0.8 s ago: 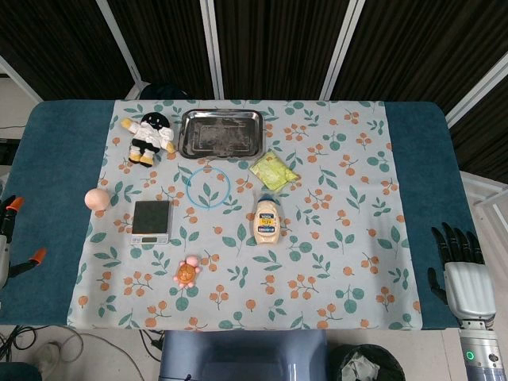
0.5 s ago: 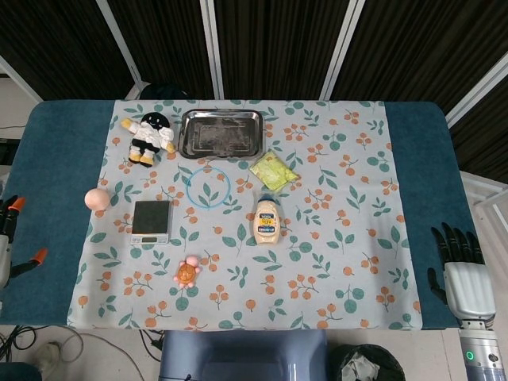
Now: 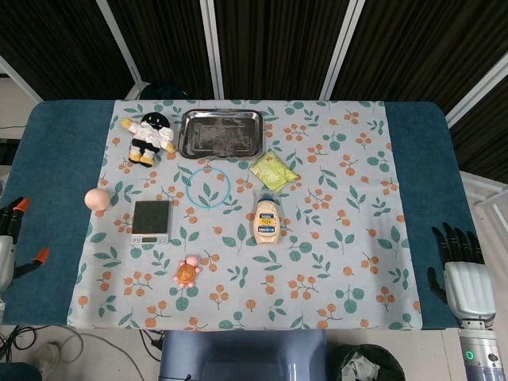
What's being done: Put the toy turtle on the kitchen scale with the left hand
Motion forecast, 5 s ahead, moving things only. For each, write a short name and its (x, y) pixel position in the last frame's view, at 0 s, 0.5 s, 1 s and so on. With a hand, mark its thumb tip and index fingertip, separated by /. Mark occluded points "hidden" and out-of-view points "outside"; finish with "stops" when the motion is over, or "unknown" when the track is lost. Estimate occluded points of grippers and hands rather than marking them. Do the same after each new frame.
left hand: (47, 249)/(29, 199) (74, 251)/(74, 216) (103, 254)/(117, 231) (115, 257)/(129, 236) (119, 258)/(133, 237) (121, 258)/(136, 237) (121, 258)/(135, 237) (120, 257)/(134, 237) (120, 255)/(134, 234) (125, 257)/(138, 225) (145, 267)/(171, 226)

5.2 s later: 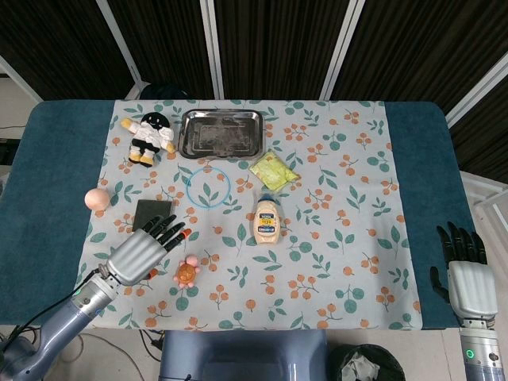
pink and orange toy turtle: (187, 272) (187, 272) (186, 272) (183, 268) (173, 250) (143, 219) (141, 214) (144, 214) (148, 216) stops
left hand: (156, 271)/(190, 231) (169, 280)/(202, 249) (178, 281)/(210, 256) (178, 276)/(204, 259) (165, 258)/(190, 242) (137, 228)/(157, 207) (135, 221)/(156, 198) (137, 222)/(159, 198) (139, 225)/(165, 198) (144, 217)/(169, 174) (86, 247)/(88, 192)

